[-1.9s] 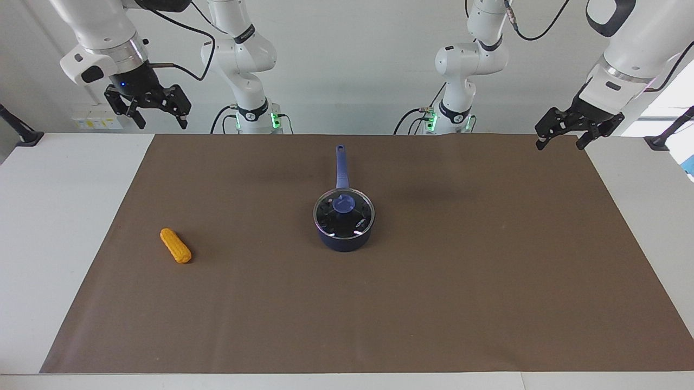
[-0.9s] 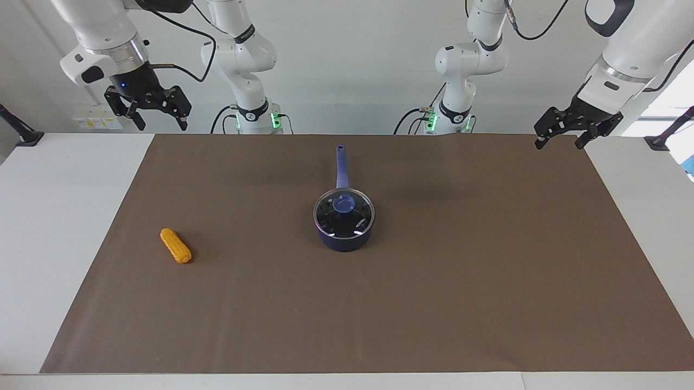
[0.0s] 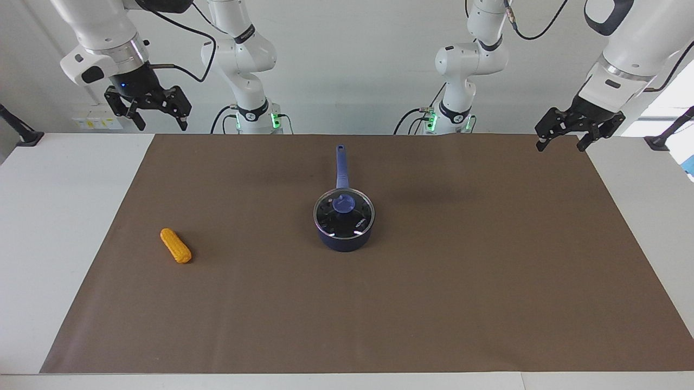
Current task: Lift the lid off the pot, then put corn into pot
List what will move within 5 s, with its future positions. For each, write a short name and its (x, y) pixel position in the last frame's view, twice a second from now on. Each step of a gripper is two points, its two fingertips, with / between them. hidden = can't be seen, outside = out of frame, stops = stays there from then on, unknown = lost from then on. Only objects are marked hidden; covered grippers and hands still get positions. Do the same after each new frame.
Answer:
robot's left gripper: (541, 148)/(580, 147) (534, 147)/(573, 148) (508, 148)/(547, 151) (476, 160)/(514, 164) (430, 178)/(466, 180) (386, 203)/(419, 200) (354, 206)/(385, 201) (341, 203)/(372, 198) (332, 209)/(362, 202) (331, 209)/(360, 202) (326, 208)/(355, 200)

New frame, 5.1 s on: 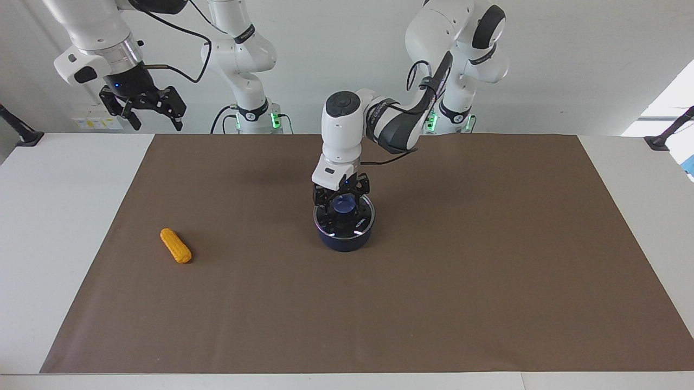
glass lid with blue knob: (344, 213) (344, 213) (344, 213) (344, 213) (355, 205) (377, 214) (425, 224) (447, 227) (490, 228) (510, 226) (513, 226)
robot's left gripper: (326, 208)/(355, 201) (329, 209)/(354, 202) (336, 210)/(349, 206) (337, 210)/(351, 206) (347, 201)/(361, 197) (374, 212)/(388, 208) (416, 218)/(431, 215) (454, 222)/(470, 220) (484, 224)/(499, 224) (503, 221)/(518, 222) (509, 222)/(523, 224)
robot's right gripper: (139, 127)/(178, 128) (139, 127)/(178, 128) (139, 127)/(178, 128) (139, 127)/(178, 128) (140, 127)/(179, 128) (142, 129)/(180, 129) (144, 177)/(183, 173) (145, 232)/(180, 218) (154, 254)/(183, 235) (160, 255)/(187, 237) (169, 251)/(180, 244)

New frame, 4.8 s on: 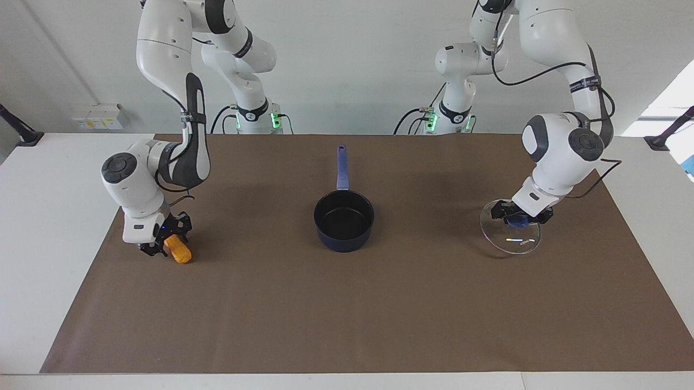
yellow corn cob: (176, 246) (174, 245) (186, 234) (216, 231) (264, 224) (332, 212) (347, 213) stops
robot's left gripper: (506, 222)/(520, 224) (511, 221)/(525, 223) (507, 221)/(531, 224) (513, 219)/(545, 223) (519, 200)/(554, 205) (520, 179)/(557, 184) (523, 160)/(561, 162) (520, 152)/(558, 153) (526, 152)/(564, 153) (527, 146)/(565, 147) (529, 145)/(567, 147)
robot's right gripper: (169, 252)/(182, 243) (165, 249)/(177, 241) (182, 233)/(196, 228) (240, 227)/(254, 224) (294, 214)/(307, 213) (323, 212)/(336, 210) (341, 212)/(353, 210) stops

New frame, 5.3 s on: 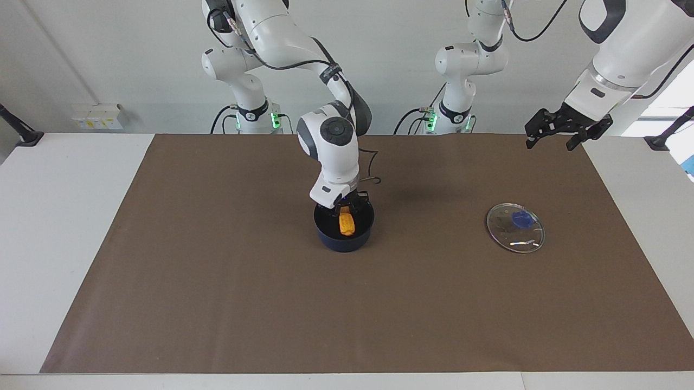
robot's right gripper: (339, 219)/(351, 217) (338, 220)/(350, 218) (329, 220)/(358, 215) (296, 215)/(329, 212) (243, 189)/(279, 188) (186, 151)/(224, 152) (150, 120)/(189, 120) (156, 118)/(195, 118) (152, 119)/(192, 117) stops

